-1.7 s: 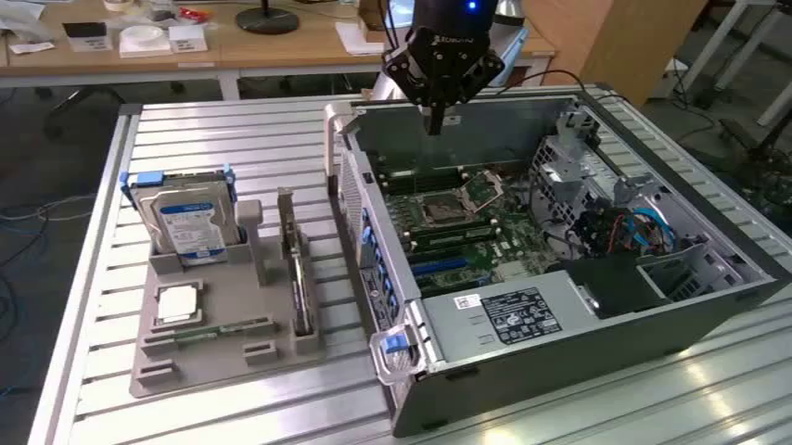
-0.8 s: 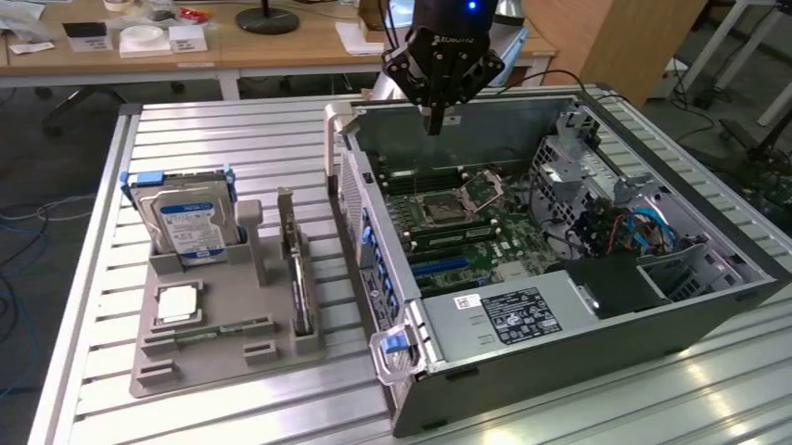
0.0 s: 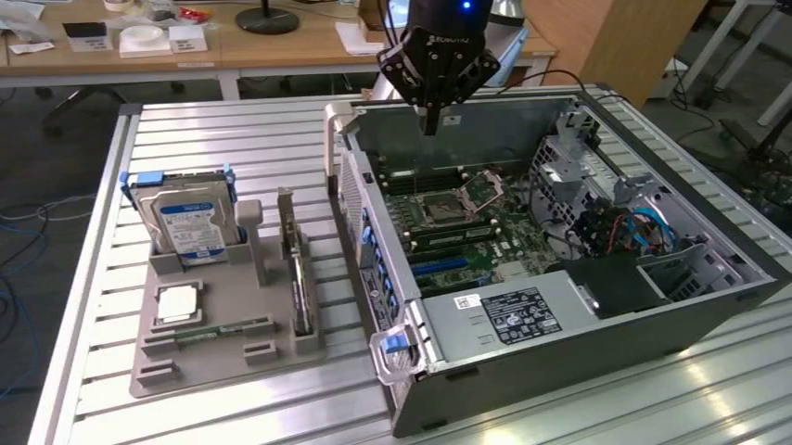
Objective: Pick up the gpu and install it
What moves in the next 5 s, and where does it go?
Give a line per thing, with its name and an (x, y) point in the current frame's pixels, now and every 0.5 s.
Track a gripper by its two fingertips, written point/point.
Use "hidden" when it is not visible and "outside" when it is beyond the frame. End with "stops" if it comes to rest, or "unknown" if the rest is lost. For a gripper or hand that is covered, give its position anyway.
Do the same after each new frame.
gripper: (426, 131)/(425, 131) (419, 131)/(419, 131) (411, 132)/(410, 132) (403, 132)/(403, 132) (396, 132)/(395, 132) (387, 132)/(387, 132) (379, 132)/(379, 132) (372, 132)/(371, 132) (366, 132)/(365, 132) (361, 132)/(360, 132) (356, 132)/(355, 132)

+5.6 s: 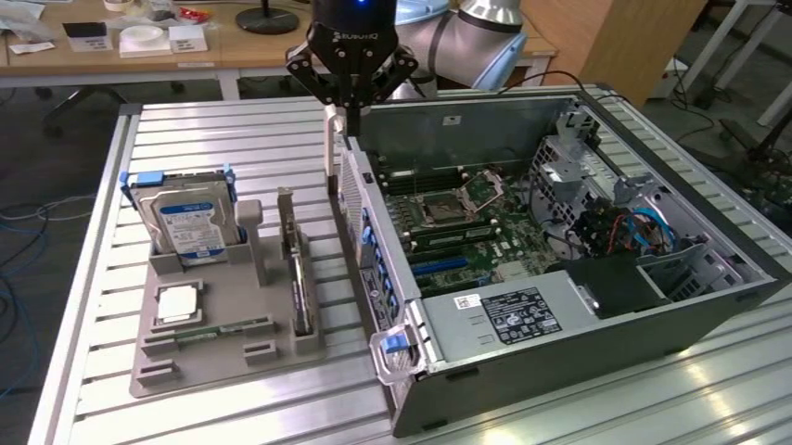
gripper: (351, 132)/(351, 132) (347, 132)/(347, 132) (344, 132)/(343, 132) (340, 133)/(340, 133) (336, 133)/(336, 133) (333, 133)/(333, 133) (331, 133)/(331, 133) (329, 134)/(329, 134) (327, 134)/(327, 134) stops

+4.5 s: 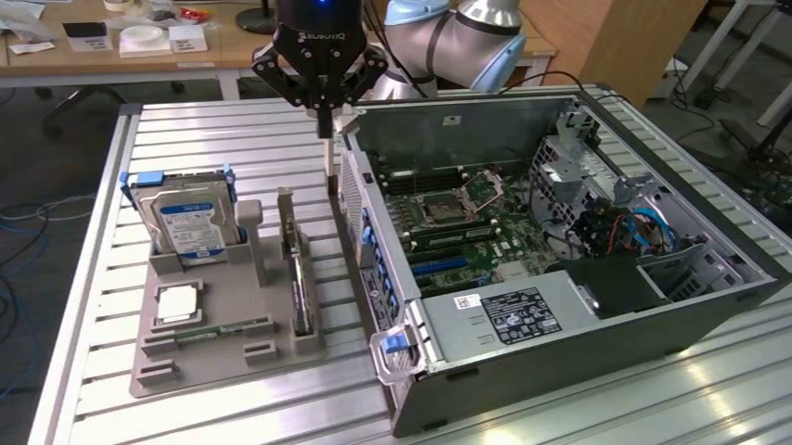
gripper: (325, 134)/(324, 134) (322, 134)/(322, 134) (320, 134)/(319, 134) (317, 135)/(316, 135) (315, 135)/(314, 135) (313, 135)/(313, 135) (313, 135)/(312, 135) (312, 135)/(311, 135) (312, 138)/(311, 138) (312, 145)/(311, 145) (313, 155)/(312, 155)

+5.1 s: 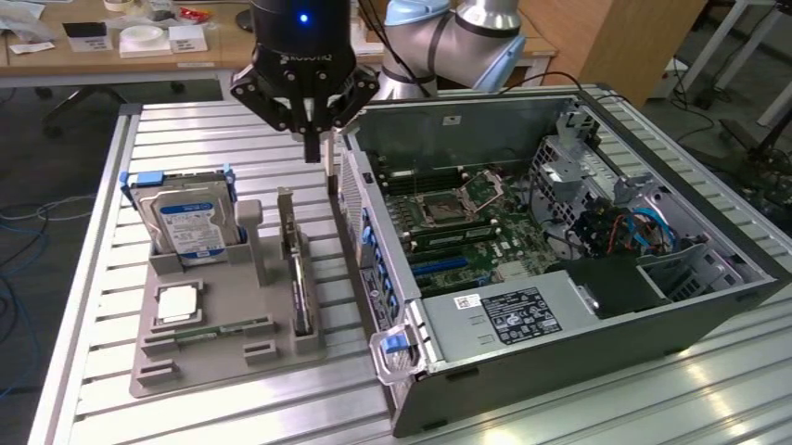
gripper: (313, 157)/(312, 157) (313, 167)/(313, 167) (314, 174)/(313, 174) (308, 176)/(307, 176) (297, 179)/(297, 179) (289, 181)/(288, 181) (282, 183)/(282, 183) (282, 185)/(282, 185) (282, 191)/(282, 191) stops

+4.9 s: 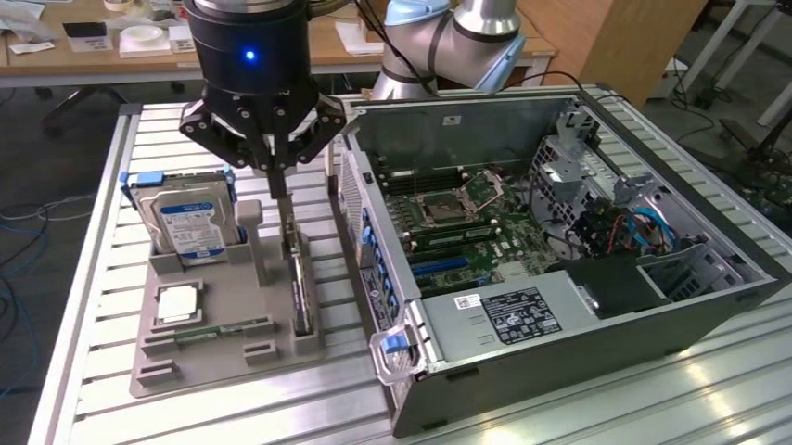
gripper: (280, 193)/(279, 193) (278, 194)/(277, 194) (275, 196)/(275, 196) (275, 198)/(274, 198) (275, 198)/(274, 198) (275, 198)/(274, 198) (279, 198)/(270, 199) (288, 197)/(261, 199) (291, 197)/(257, 199) (292, 202)/(258, 205) (293, 208)/(259, 211)

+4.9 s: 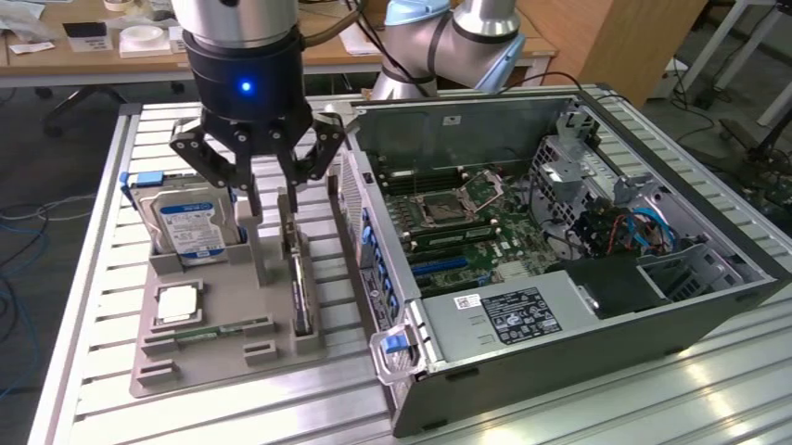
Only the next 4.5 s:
gripper: (293, 207)/(259, 210) (293, 212)/(260, 215) (293, 214)/(261, 217) (294, 215)/(261, 218) (294, 220)/(262, 223) (295, 226)/(264, 229) (297, 227)/(265, 230) (299, 229)/(268, 233) (301, 234)/(270, 237) (305, 236)/(274, 240)

